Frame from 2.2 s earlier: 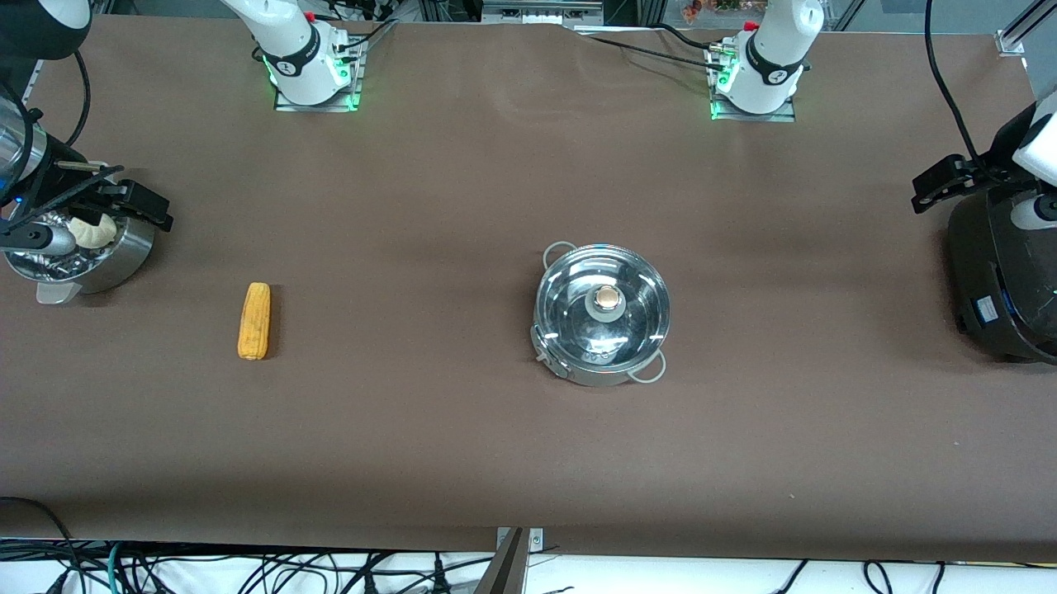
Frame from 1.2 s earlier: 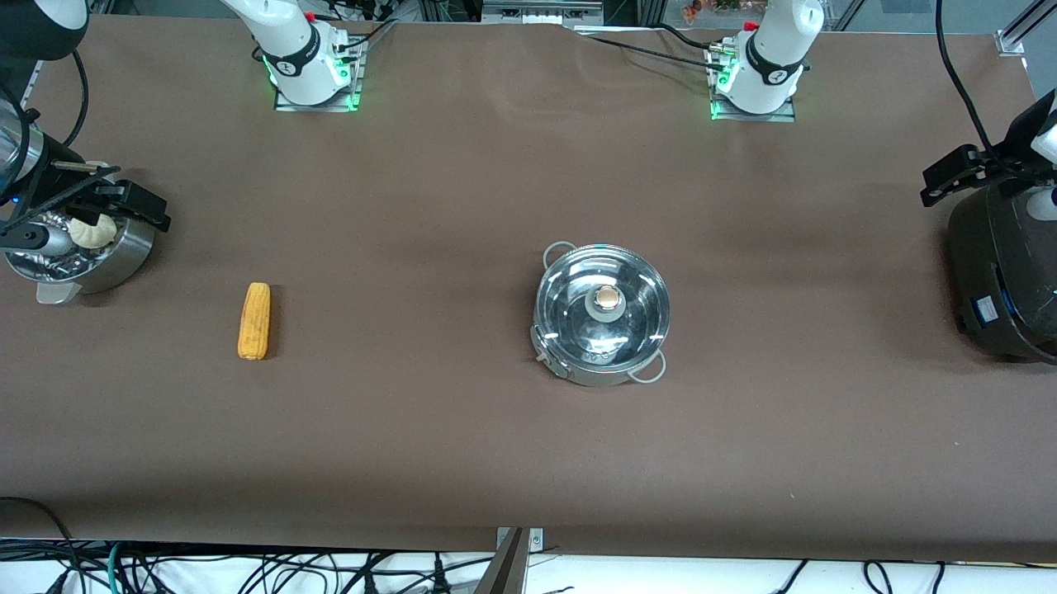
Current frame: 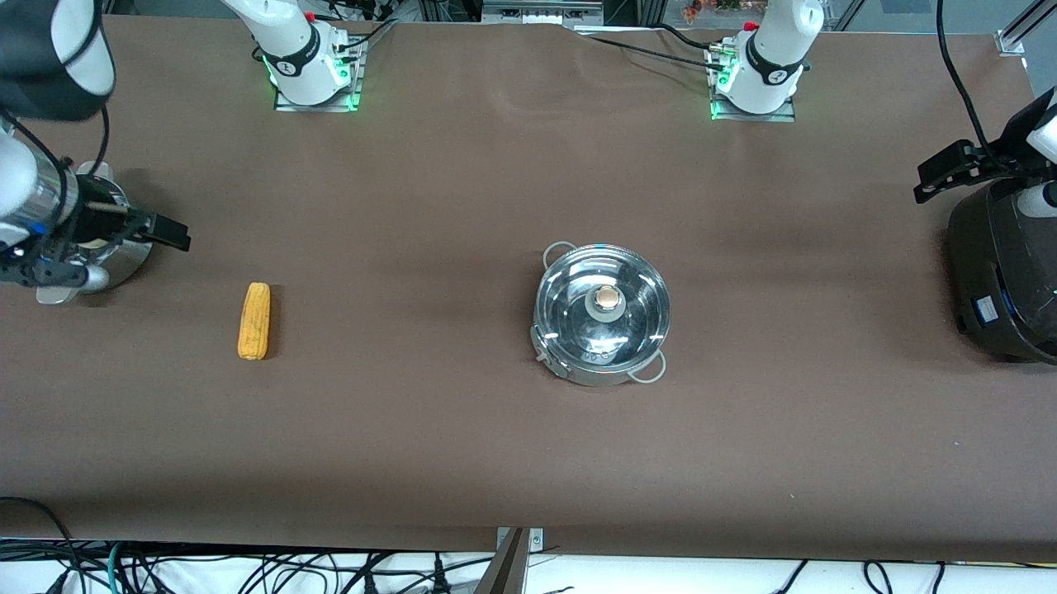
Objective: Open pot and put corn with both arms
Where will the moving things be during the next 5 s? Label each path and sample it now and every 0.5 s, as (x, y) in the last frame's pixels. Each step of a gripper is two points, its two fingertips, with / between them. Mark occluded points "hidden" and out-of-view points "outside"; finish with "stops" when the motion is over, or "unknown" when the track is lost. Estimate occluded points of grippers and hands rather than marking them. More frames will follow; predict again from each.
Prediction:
yellow corn cob: (254, 320) (254, 320) (254, 320) (254, 320) (254, 320) (248, 319) (236, 316) (224, 314) (198, 297) (198, 277) (252, 275)
robot's left gripper: (919, 195)/(991, 194) (918, 193)/(989, 192) (917, 192)/(989, 191) (909, 198)/(978, 197) (872, 201)/(939, 205) (776, 230)/(837, 233) (670, 251)/(726, 251) (610, 264)/(662, 268) (577, 274)/(627, 278) (578, 287)/(627, 291) (584, 298)/(627, 300)
robot's right gripper: (123, 238)/(183, 244) (169, 293)/(222, 299) (206, 320)/(253, 325) (215, 325)/(259, 328) (225, 323)/(268, 324) (231, 322)/(271, 321) (245, 320)/(265, 320) (226, 315)/(242, 314) (202, 300)/(220, 298) (177, 275)/(197, 271) (265, 275)/(286, 273)

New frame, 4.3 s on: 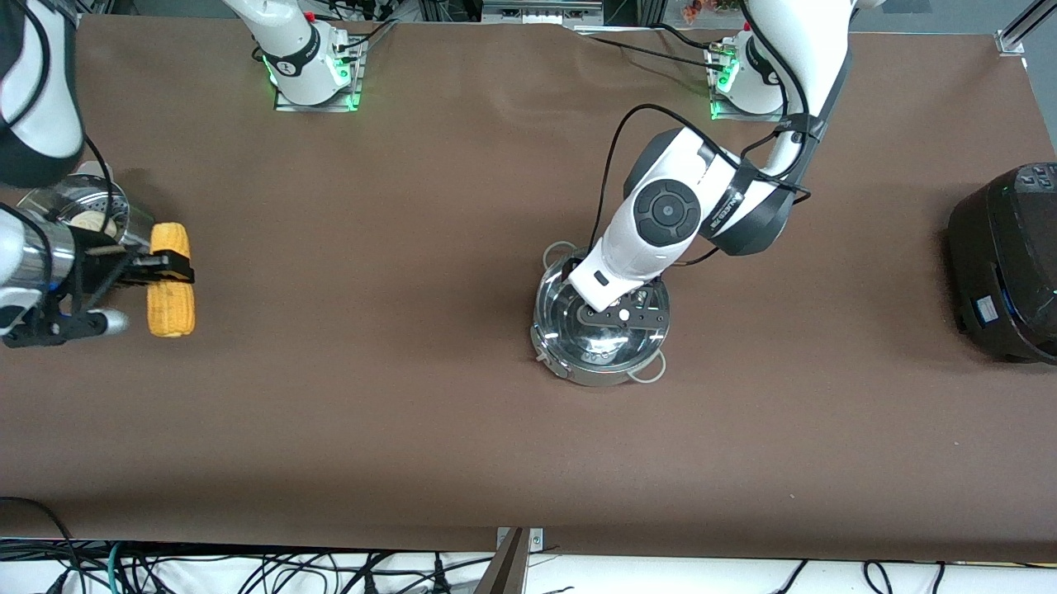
yellow corn cob: (170, 280) (236, 274) (272, 276) (272, 277) (272, 277) (339, 282) (406, 287) (473, 292) (546, 304) (582, 307) (598, 296)
glass pot lid with knob: (604, 307) (604, 307) (604, 307) (604, 307) (604, 307) (664, 304) (723, 301) (781, 299) (817, 320) (830, 331) (828, 330)
robot's left gripper: (577, 282)/(627, 286) (585, 293)/(630, 296) (585, 301)/(625, 303) (587, 301)/(622, 303) (591, 302)/(617, 303) (600, 293)/(626, 294) (680, 301)/(709, 302) (779, 293)/(805, 297) (820, 313)/(845, 320) (833, 324)/(856, 331) (825, 323)/(848, 331)
robot's right gripper: (173, 279)/(191, 276) (239, 275)/(259, 272) (267, 277)/(288, 274) (268, 278)/(289, 276) (268, 279)/(289, 276) (268, 279)/(289, 277) (314, 283)/(335, 282) (473, 290)/(492, 293) (544, 308)/(562, 310) (579, 309)/(596, 310) (594, 295)/(610, 295)

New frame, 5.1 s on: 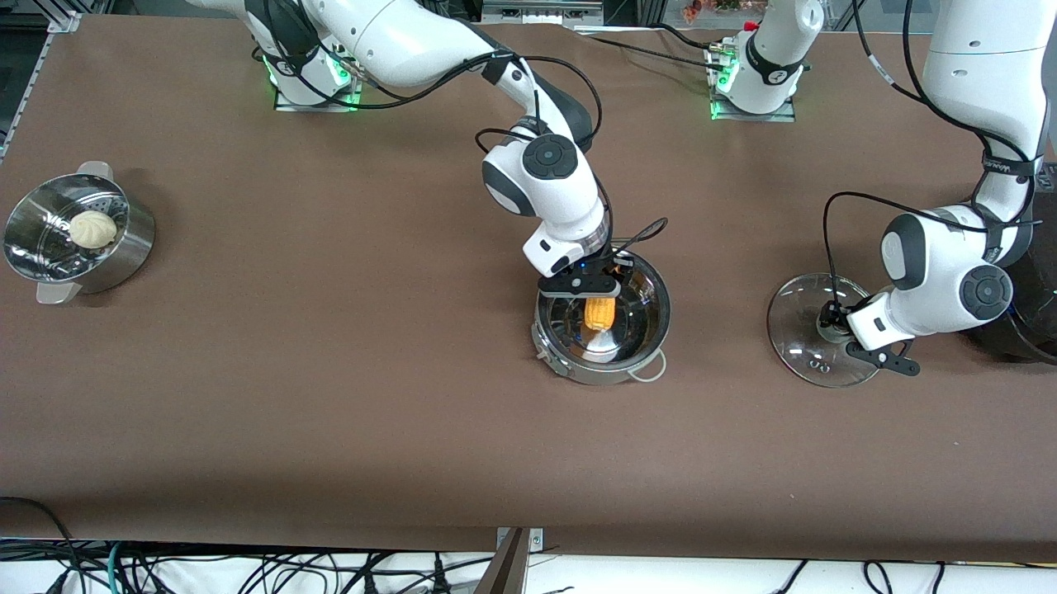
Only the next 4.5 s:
yellow corn cob: (601, 294) (598, 299) (604, 312) stops
robot's left gripper: (825, 323)/(848, 331) (823, 322)/(851, 332) (818, 308)/(861, 322) (842, 274)/(889, 289) (891, 218)/(948, 236) (930, 163)/(999, 182) (925, 148)/(1003, 156) (938, 162)/(1015, 167) (933, 168)/(1007, 168) (931, 172)/(1004, 171)
robot's right gripper: (596, 292)/(612, 293) (593, 299)/(609, 299) (580, 296)/(621, 298) (562, 287)/(611, 288) (449, 306)/(507, 304) (245, 290)/(309, 292) (90, 298)/(152, 302) (62, 262)/(131, 270) (63, 199)/(129, 207) (90, 186)/(155, 191)

